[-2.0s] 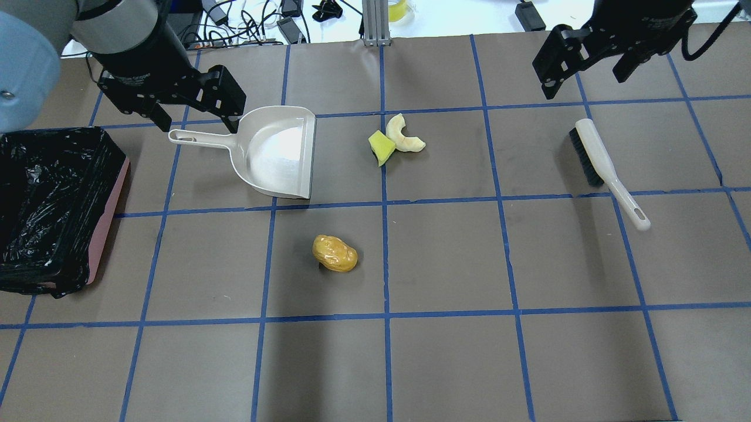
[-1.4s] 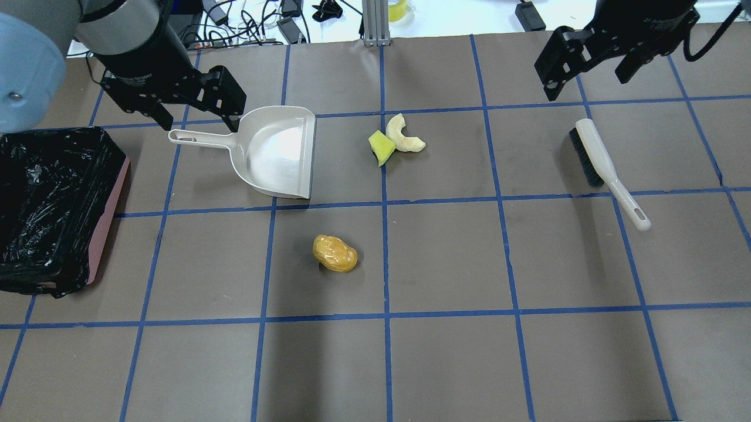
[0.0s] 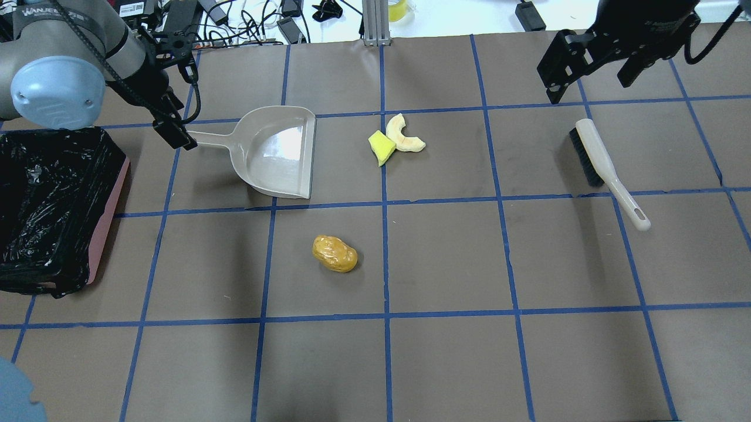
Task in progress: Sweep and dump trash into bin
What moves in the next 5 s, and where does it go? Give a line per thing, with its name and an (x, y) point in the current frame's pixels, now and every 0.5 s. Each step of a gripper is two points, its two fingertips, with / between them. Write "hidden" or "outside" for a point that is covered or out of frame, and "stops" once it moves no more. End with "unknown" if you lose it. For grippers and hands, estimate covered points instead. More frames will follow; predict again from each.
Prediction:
robot's left gripper: (182, 110)/(195, 145) (190, 107)/(195, 144) (194, 116)/(196, 151) (196, 125)/(195, 158) (200, 130)/(197, 162) (208, 130)/(206, 159) (212, 136)/(210, 154) (211, 133)/(209, 157) (208, 131)/(206, 160) (208, 138)/(206, 159) (204, 146)/(202, 158)
robot's right gripper: (553, 98)/(618, 83) (554, 96)/(618, 79) (554, 92)/(611, 76) (575, 99)/(628, 84) (603, 120)/(651, 104) (612, 138)/(657, 125) (615, 166)/(656, 154) (615, 188)/(655, 176) (619, 205)/(652, 195) (620, 214)/(648, 207) (627, 213)/(639, 210)

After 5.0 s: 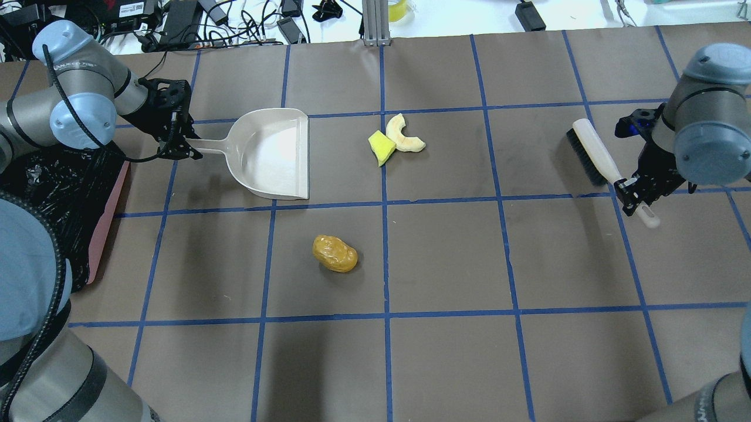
white dustpan: (263, 152) (264, 155) (268, 157) (271, 157) (271, 157) (270, 158) (270, 158) (268, 160) (257, 181) (256, 212) (258, 239)
white hand brush with black bristles: (606, 166) (568, 140) (503, 122) (439, 124) (382, 134) (324, 145) (267, 155) (286, 152) (334, 194) (366, 256) (379, 303)
yellow sponge piece: (381, 147) (381, 147) (381, 147) (378, 147) (355, 157) (323, 171) (290, 185) (276, 188) (263, 209) (260, 243) (261, 272)
pale curved peel piece: (402, 136) (402, 136) (402, 136) (399, 136) hidden hidden hidden (255, 166) (245, 182) (242, 211) (242, 238)
robot's left gripper: (204, 146)/(202, 158) (202, 148)/(200, 160) (208, 147)/(206, 159) (210, 147)/(208, 159) (211, 147)/(209, 159) (211, 147)/(208, 159) (211, 148)/(209, 160) (210, 147)/(208, 159) (197, 159)/(194, 171) (193, 198)/(189, 212) (190, 221)/(185, 235)
robot's right gripper: (627, 212)/(639, 209) (603, 187)/(617, 184) (506, 167)/(519, 165) (440, 169)/(452, 167) (389, 183)/(401, 181) (323, 200)/(335, 201) (254, 203)/(267, 205) (271, 191)/(284, 193) (323, 231)/(338, 232) (369, 311)/(384, 315) (360, 347)/(375, 353)

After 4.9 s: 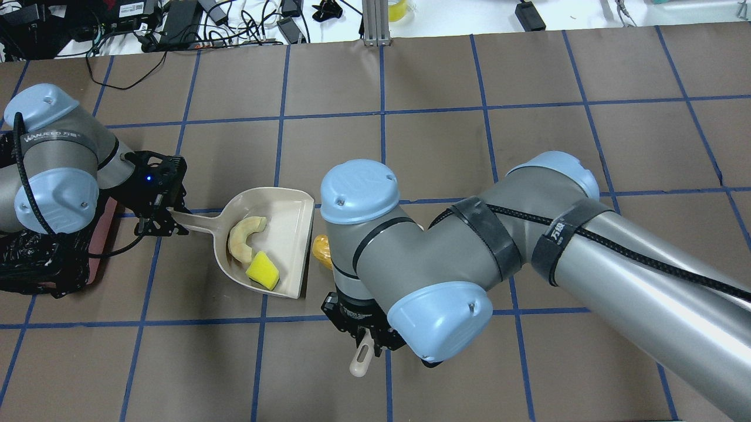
white dustpan: (261, 238) (250, 241) (247, 243) (248, 244) (248, 244) (248, 242) (241, 239) (189, 221) (137, 202) (85, 187) (21, 207)
white hand brush with black bristles: (381, 305) (370, 296) (341, 278) (296, 263) (267, 258) (293, 239) (338, 201) (430, 172) (522, 143) (608, 117) (606, 133)
yellow sponge piece: (263, 271) (253, 274) (250, 275) (251, 275) hidden hidden (257, 267) (211, 244) (165, 222) (117, 203) (31, 223)
pale curved peel piece: (244, 238) (236, 240) (234, 241) (235, 241) hidden (233, 243) (227, 241) (177, 225) (127, 210) (80, 196) hidden
orange-brown potato-like lump: (333, 253) hidden hidden hidden hidden hidden (258, 205) (205, 186) (153, 168) (103, 150) hidden
robot's left gripper: (193, 220)/(188, 233) (180, 223)/(175, 236) (181, 224)/(176, 238) (183, 225)/(178, 239) (182, 223)/(178, 237) (182, 223)/(178, 237) (181, 222)/(177, 236) (171, 215)/(168, 229) (109, 187)/(107, 201) outside outside
robot's right gripper: (364, 345)/(379, 350) (348, 348)/(362, 353) (326, 326)/(338, 331) (270, 305)/(283, 308) (251, 303)/(264, 305) (281, 294)/(295, 295) (337, 243)/(350, 243) (449, 172)/(463, 172) (559, 150)/(573, 148) (624, 162)/(638, 160) (620, 180)/(634, 179)

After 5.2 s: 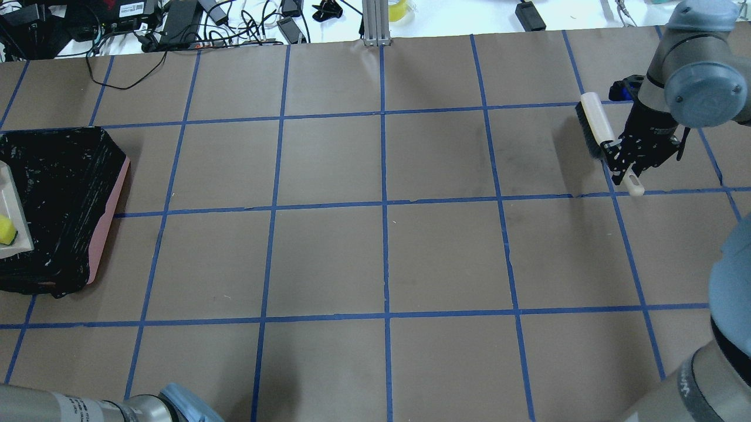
white dustpan: (0, 215) (0, 227) (0, 224) (44, 194) (134, 148) (204, 132) (257, 142) (267, 147) (269, 153) (271, 157) (271, 161)
yellow sponge piece: (2, 230) (20, 237) (28, 235) (29, 231) (29, 231) (30, 231) (30, 231) hidden hidden hidden hidden
pale curved peel piece: hidden (39, 230) (47, 232) (54, 233) (54, 233) (54, 233) (54, 233) hidden hidden hidden hidden
robot's left gripper: outside outside outside outside (4, 103)/outside (153, 106)/(148, 121) (198, 119)/(194, 132) (211, 138)/(207, 149) (209, 136)/(205, 148) (211, 139)/(207, 150) (212, 143)/(208, 154)
robot's right gripper: (617, 182)/(630, 181) (613, 186)/(626, 185) (613, 188)/(625, 187) (612, 186)/(626, 185) (605, 184)/(635, 182) (604, 153)/(650, 149) (593, 119)/(646, 111) (546, 96)/(610, 92) (532, 92)/(600, 91) (526, 93)/(594, 93) (521, 97)/(588, 97)

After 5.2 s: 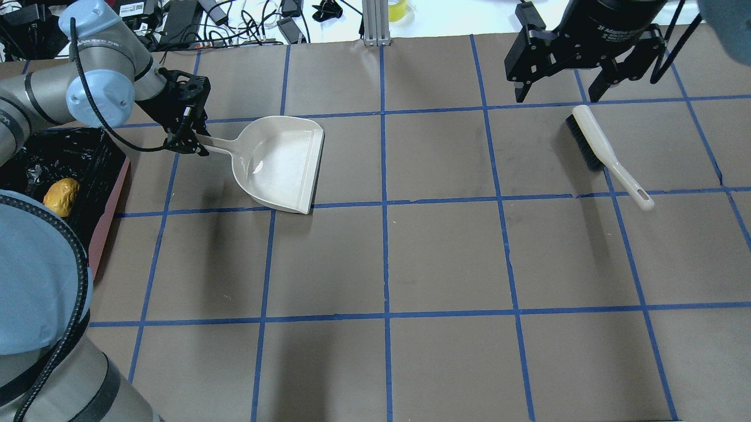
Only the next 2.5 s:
robot's left gripper: (212, 143)/(208, 155) (211, 142)/(207, 154) (207, 128)/(200, 154) (195, 110)/(191, 145) (186, 103)/(204, 134) (168, 117)/(213, 136)
robot's right gripper: (520, 97)/(587, 98) (518, 96)/(585, 97) (508, 91)/(575, 94) (530, 92)/(601, 90) (536, 96)/(607, 89) (544, 106)/(617, 98)

